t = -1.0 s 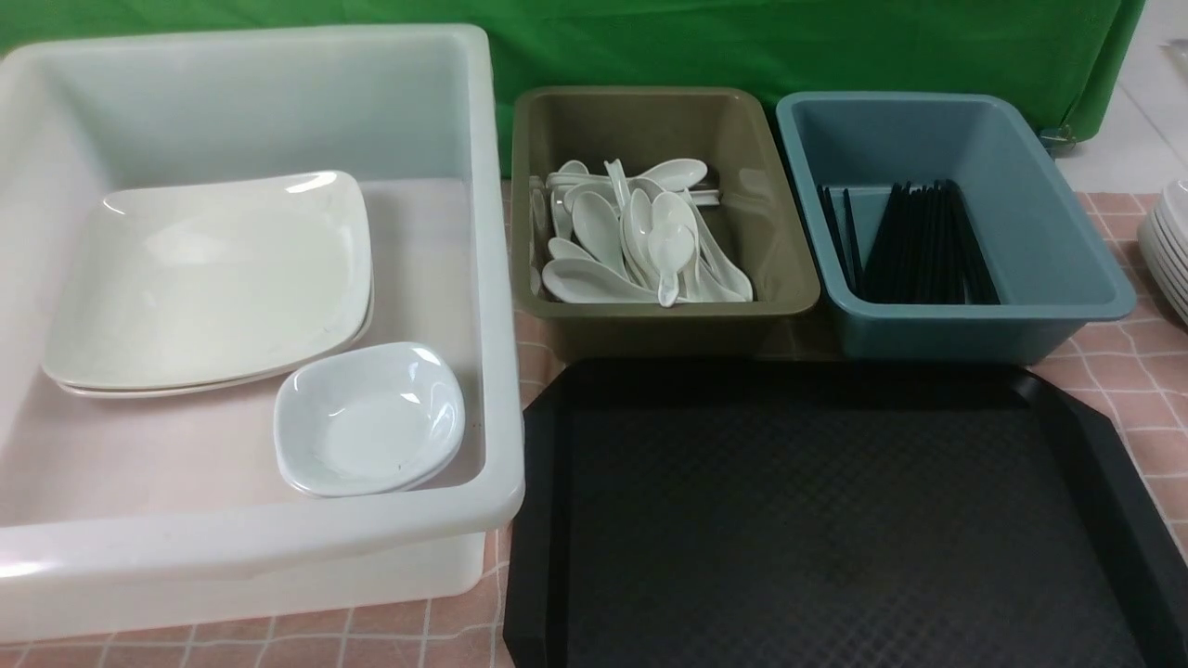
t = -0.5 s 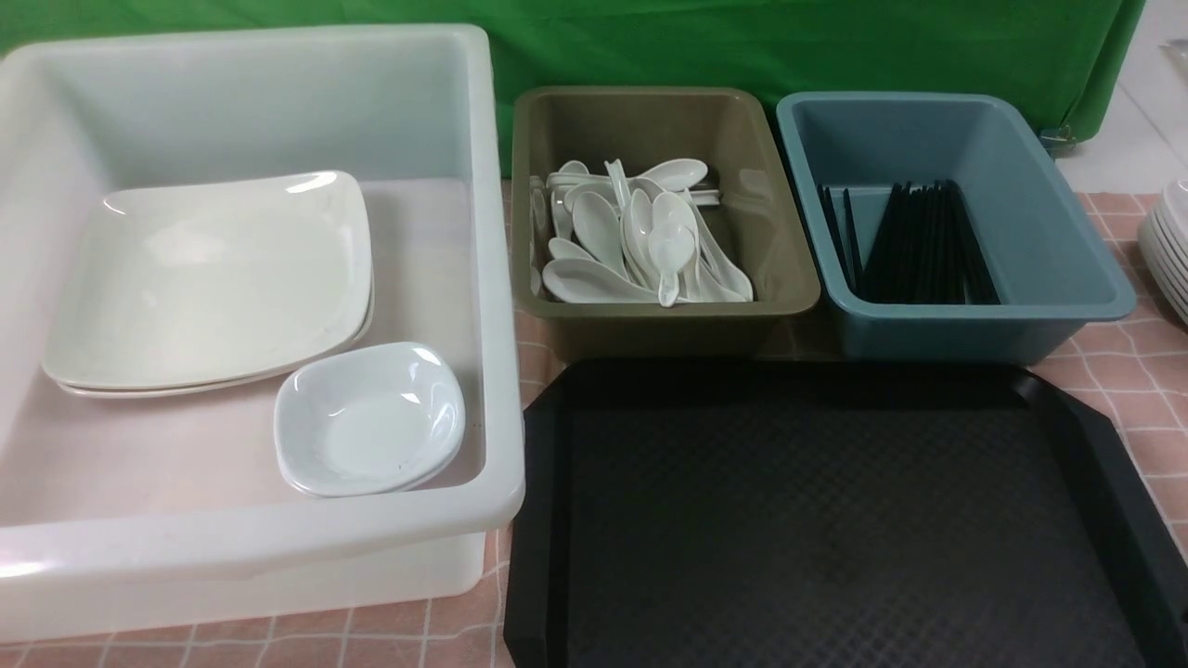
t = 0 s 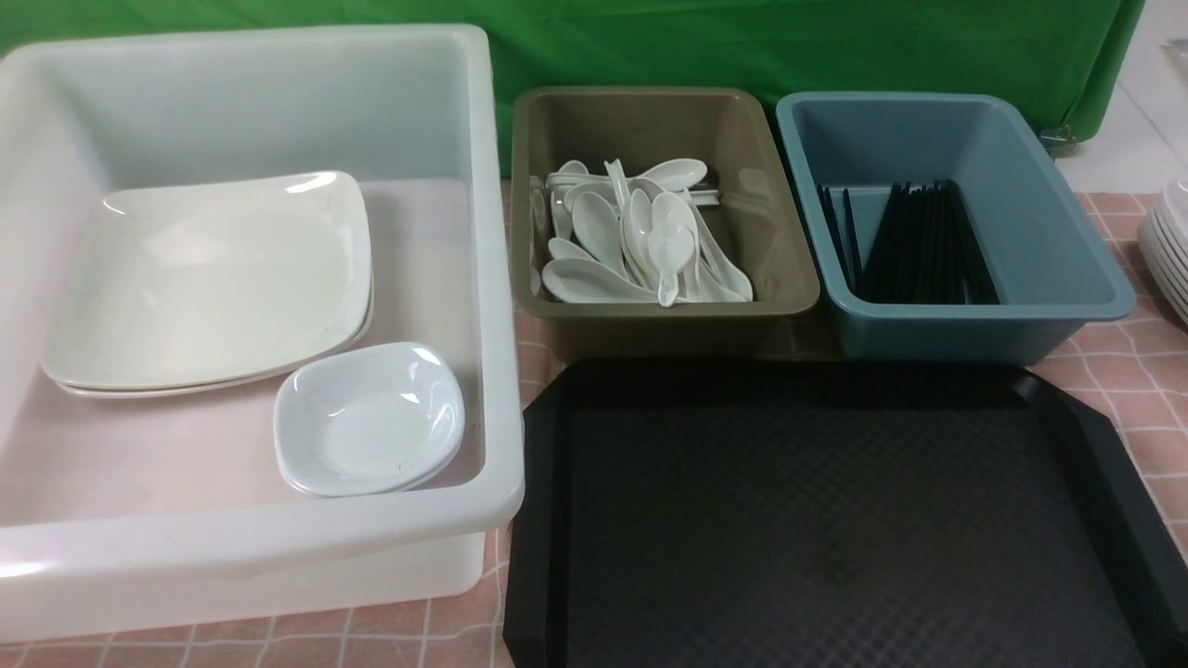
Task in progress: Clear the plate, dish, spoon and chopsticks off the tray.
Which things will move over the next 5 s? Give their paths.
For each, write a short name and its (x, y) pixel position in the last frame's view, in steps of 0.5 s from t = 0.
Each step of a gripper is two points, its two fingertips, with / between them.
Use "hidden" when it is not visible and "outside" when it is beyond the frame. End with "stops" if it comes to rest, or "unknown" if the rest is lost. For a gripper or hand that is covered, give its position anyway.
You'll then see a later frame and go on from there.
robot's left gripper: outside outside outside (23, 504)/(27, 506) (314, 399)/(317, 400) (282, 396)/(286, 398) (38, 514)/(42, 514) (27, 598)/(32, 598) outside outside/(4, 600) outside/(4, 600)

